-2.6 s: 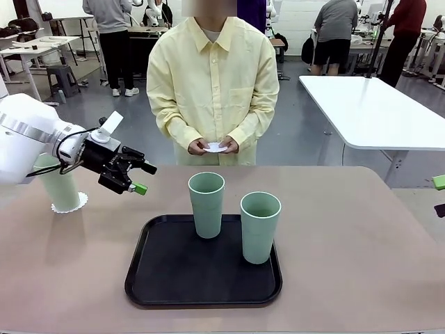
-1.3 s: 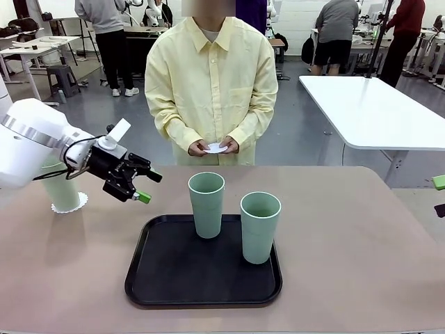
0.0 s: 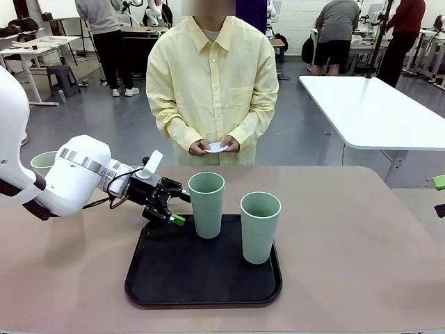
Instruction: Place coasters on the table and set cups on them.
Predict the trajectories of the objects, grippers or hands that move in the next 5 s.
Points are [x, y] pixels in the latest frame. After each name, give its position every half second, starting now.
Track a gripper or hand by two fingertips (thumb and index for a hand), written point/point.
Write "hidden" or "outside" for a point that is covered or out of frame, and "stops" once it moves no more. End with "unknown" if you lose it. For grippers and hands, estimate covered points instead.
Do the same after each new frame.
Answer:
pale green cup: [207, 204] [207, 204] [207, 204] [207, 204] [208, 204] [208, 205] [208, 205] [209, 205] [207, 197] [205, 184] [198, 154]
robot's left gripper: [184, 222]/[192, 200] [179, 220]/[189, 200] [186, 223]/[198, 203] [192, 226]/[203, 205] [197, 230]/[208, 208] [201, 232]/[213, 211] [207, 236]/[220, 214] [214, 236]/[223, 222] [212, 237]/[223, 220] [209, 215]/[221, 198] [205, 188]/[217, 172]

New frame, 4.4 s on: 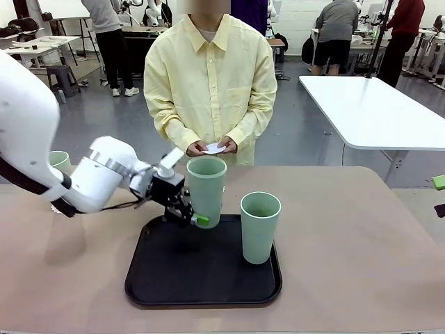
pale green cup: [207, 190] [200, 160] [204, 143] [211, 129] [206, 129] [205, 134] [205, 137] [204, 146] [205, 155] [208, 158] [209, 159]
robot's left gripper: [210, 225]/[222, 208] [205, 187]/[216, 171] [205, 188]/[217, 172] [216, 154]/[222, 145] [203, 155]/[214, 148] [204, 160]/[216, 153] [204, 162]/[216, 154] [202, 176]/[216, 164] [204, 183]/[219, 170] [209, 182]/[222, 170] [210, 182]/[222, 171]

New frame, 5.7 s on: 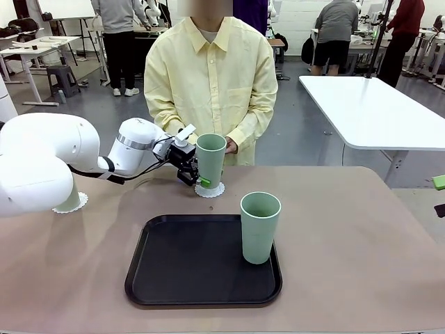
robot's left gripper: [210, 185]/[222, 174] [211, 187]/[223, 176] [210, 188]/[222, 177] [208, 189]/[222, 175] [208, 189]/[222, 175] [207, 189]/[221, 175] [202, 190]/[217, 177] [199, 183]/[214, 170] [195, 182]/[210, 169] [181, 154]/[193, 140] [124, 159]/[129, 141]

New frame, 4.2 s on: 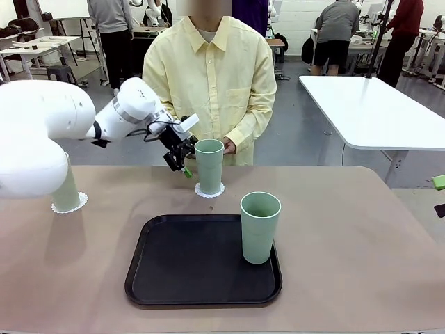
white paper coaster: hidden hidden hidden hidden hidden hidden hidden [213, 151] [226, 150] [246, 148] [298, 173]
hand on the right: [217, 148]/[218, 154] [217, 148]/[218, 154] [217, 148]/[218, 154] [218, 147]/[219, 153] [218, 147]/[219, 154] [219, 148]/[220, 154] [220, 148]/[220, 155] [222, 149]/[221, 155] [234, 148]/[233, 154] [256, 146]/[252, 152] [303, 166]/[298, 168]
robot's left gripper: [191, 177]/[206, 164] [166, 139]/[174, 122] [98, 186]/[102, 168] [95, 195]/[98, 178] [94, 197]/[98, 180] [96, 204]/[96, 191] [20, 182]/[31, 184] outside outside stops

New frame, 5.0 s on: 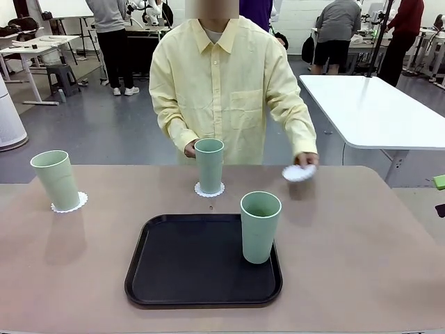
white paper coaster: [298, 173] [338, 198] stops
hand on the right: [303, 166]/[298, 168] [337, 189]/[332, 189] [270, 151]/[269, 158] [218, 141]/[216, 149] [197, 141]/[192, 147] [194, 141]/[187, 146] outside outside outside outside outside
robot's right gripper: [439, 212]/[436, 185] [439, 212]/[436, 185] outside/[437, 180] outside/[442, 180] [426, 180]/[420, 187] [372, 164]/[379, 179] [370, 164]/[377, 179] [343, 181]/[358, 210] [324, 185]/[338, 209] [326, 190]/[342, 213] [313, 182]/[326, 206]

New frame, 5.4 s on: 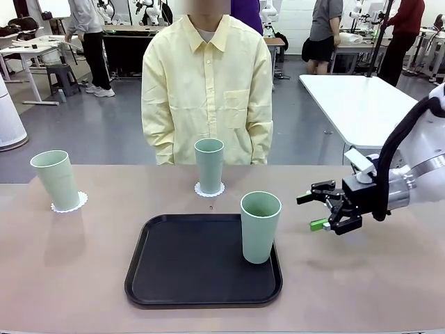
pale green cup: [259, 226] [259, 226] [259, 226] [259, 226] [257, 226] [255, 227] [252, 228] [249, 229] [253, 213] [272, 147] [282, 134]
robot's right gripper: [298, 202]/[311, 226] [283, 208]/[295, 232] [271, 214]/[284, 239] [262, 219]/[277, 244] [253, 222]/[269, 248] [247, 225]/[263, 251] [240, 230]/[256, 255] [235, 246]/[237, 250] [234, 226]/[247, 246] [257, 149]/[264, 165] [267, 143]/[271, 158]

